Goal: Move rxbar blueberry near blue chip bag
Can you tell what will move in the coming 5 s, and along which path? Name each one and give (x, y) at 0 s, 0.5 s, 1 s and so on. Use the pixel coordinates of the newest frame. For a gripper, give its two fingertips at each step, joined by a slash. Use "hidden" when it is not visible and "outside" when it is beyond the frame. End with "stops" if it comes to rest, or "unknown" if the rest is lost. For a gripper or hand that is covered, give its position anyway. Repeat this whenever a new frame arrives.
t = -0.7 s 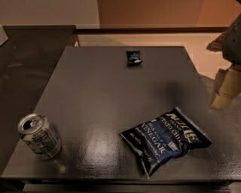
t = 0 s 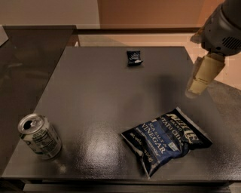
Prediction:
small dark blue snack bar: (134, 58) (134, 58) (134, 58) (134, 58) (134, 58) (134, 58) (134, 58) (134, 58) (133, 59) (133, 60) (139, 60)
robot gripper with tan fingers: (190, 96)/(191, 40) (161, 84)/(171, 38) (139, 76)/(154, 39) (126, 71)/(143, 41) (122, 66)/(140, 43) (120, 64)/(141, 46) (119, 64)/(141, 49) (119, 66)/(141, 52) (123, 65)/(137, 55) (129, 63)/(135, 57) (135, 64)/(139, 57)

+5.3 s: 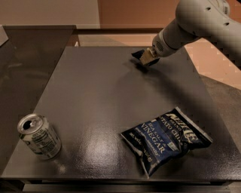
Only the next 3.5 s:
small dark blue snack bar: (145, 58) (150, 59) (155, 65) (158, 75) (160, 86) (157, 93) (154, 100) (152, 105)
robot gripper with tan fingers: (143, 63)/(147, 56) (150, 65)/(153, 58) (159, 72)/(160, 64) (163, 82)/(165, 74) (166, 92)/(168, 84) (163, 99)/(164, 90) (160, 105)/(161, 96) (158, 109)/(159, 100)

